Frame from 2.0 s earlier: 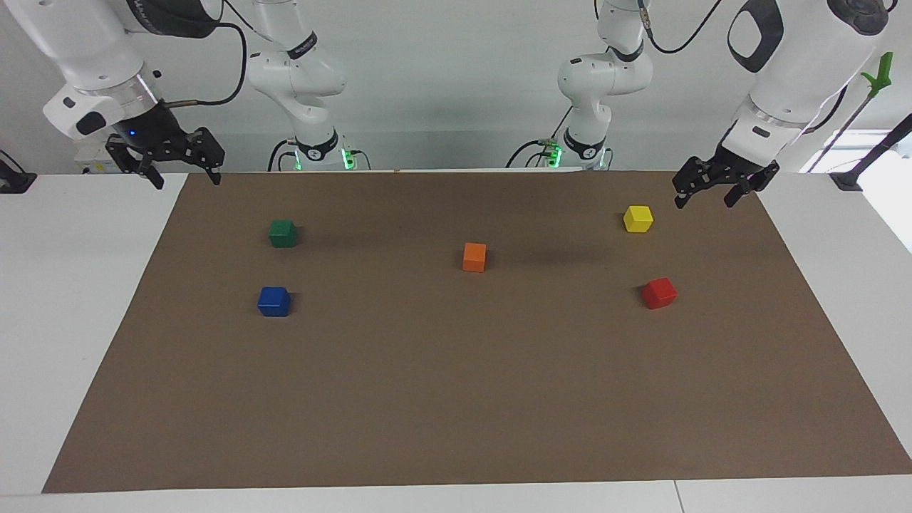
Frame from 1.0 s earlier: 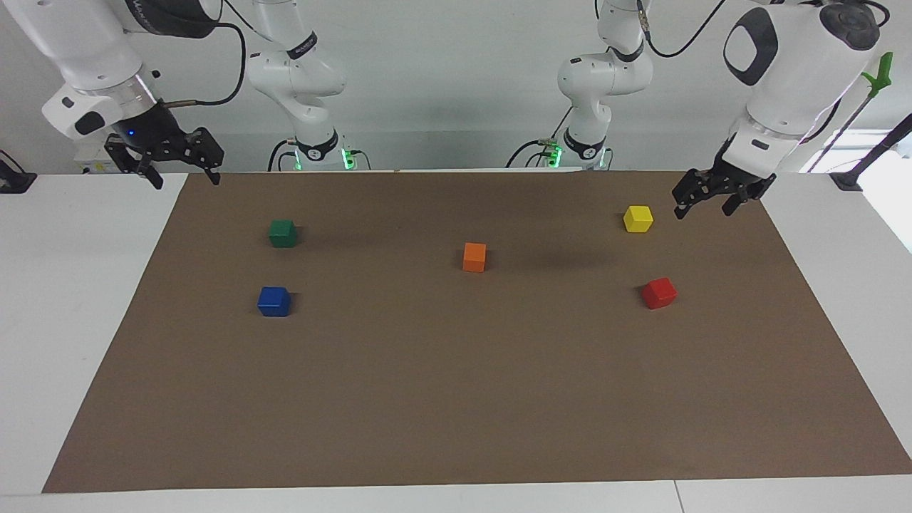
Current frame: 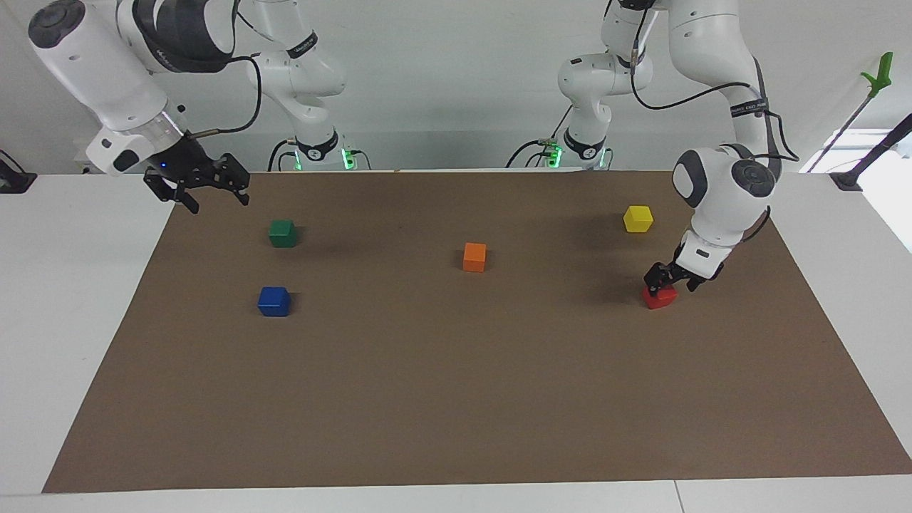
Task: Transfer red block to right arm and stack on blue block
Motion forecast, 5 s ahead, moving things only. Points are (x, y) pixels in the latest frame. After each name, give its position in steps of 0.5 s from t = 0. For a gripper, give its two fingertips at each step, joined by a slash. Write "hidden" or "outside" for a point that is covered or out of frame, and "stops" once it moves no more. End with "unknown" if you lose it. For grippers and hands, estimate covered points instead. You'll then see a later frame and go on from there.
red block: (658, 294) (659, 294) (660, 287) (648, 265) (615, 231) (467, 166) (447, 158) (449, 149) stops
robot's left gripper: (654, 295)/(690, 289) (649, 296)/(681, 286) (655, 300)/(673, 293) (626, 255)/(640, 244) (512, 198)/(524, 185) (464, 180)/(468, 162) (445, 173)/(446, 154) (448, 162)/(448, 145) stops
robot's right gripper: (199, 209)/(245, 202) (251, 218)/(288, 200) (302, 224)/(321, 194) (350, 197)/(347, 161) (409, 167)/(387, 131) (436, 159)/(406, 129) (450, 162)/(418, 136) (458, 169)/(426, 146) (464, 163)/(429, 140) (464, 153)/(443, 139) (466, 150)/(446, 137)

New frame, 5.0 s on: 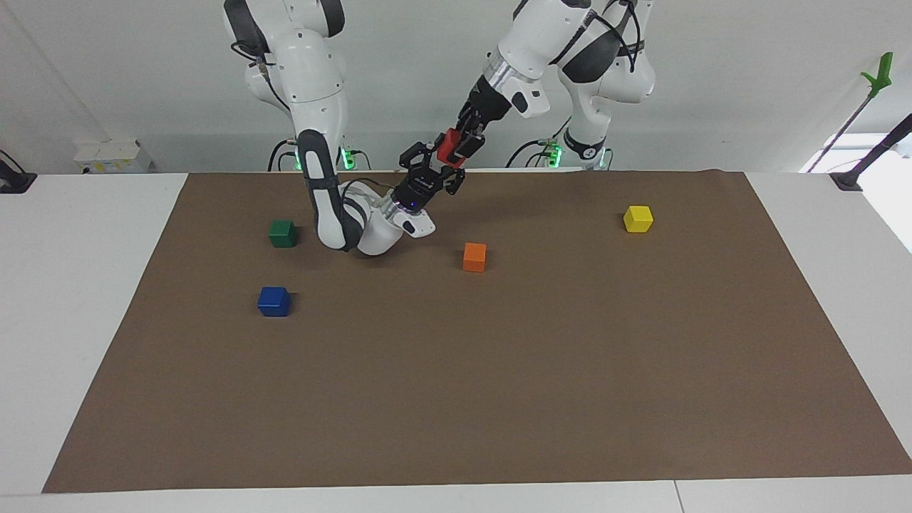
red block: (452, 147) (452, 146) (453, 145) (454, 157) (467, 185) (477, 216) (473, 228) (457, 234) (421, 242) (374, 245) (302, 245)
robot's left gripper: (449, 160)/(449, 143) (459, 165)/(459, 136) (531, 193)/(535, 166) (606, 227)/(625, 205) (646, 247)/(683, 230) (657, 241)/(698, 228) (641, 226)/(682, 216) (634, 227)/(676, 218) (627, 223)/(667, 215) (628, 221)/(669, 213) (647, 199)/(690, 191)
robot's right gripper: (466, 150)/(446, 136) (466, 148)/(445, 135) (466, 148)/(445, 135) (466, 158)/(447, 144) (477, 188)/(464, 170) (486, 223)/(481, 203) (478, 236)/(480, 217) (458, 240)/(466, 220) (416, 246)/(430, 229) (351, 246)/(372, 234) (288, 242)/(313, 239)

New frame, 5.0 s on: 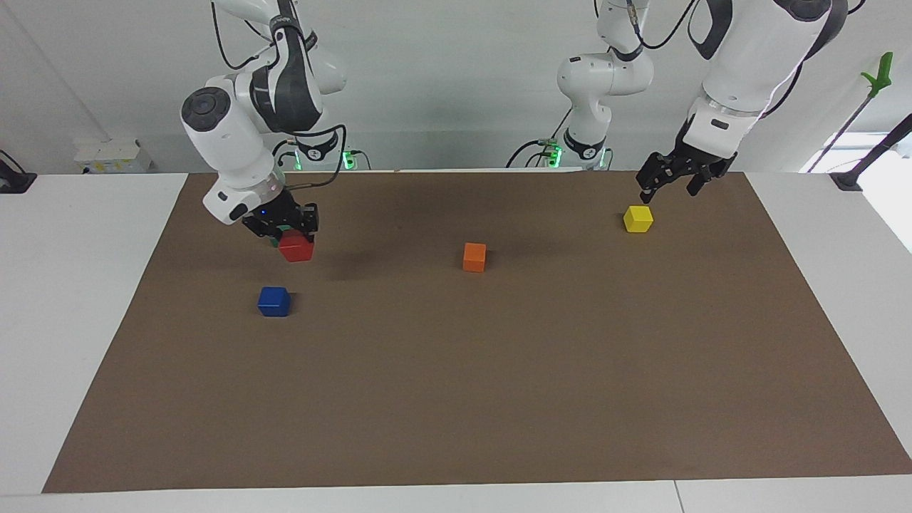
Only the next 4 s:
red block: (296, 245) (268, 262) (265, 280) stops
robot's right gripper: (285, 242)/(309, 240) (256, 259)/(280, 260) (255, 275)/(279, 276) (256, 279)/(280, 280) (253, 280)/(277, 282) (246, 280)/(283, 282) (232, 271)/(274, 274) (198, 238)/(249, 235) (192, 175)/(244, 172)

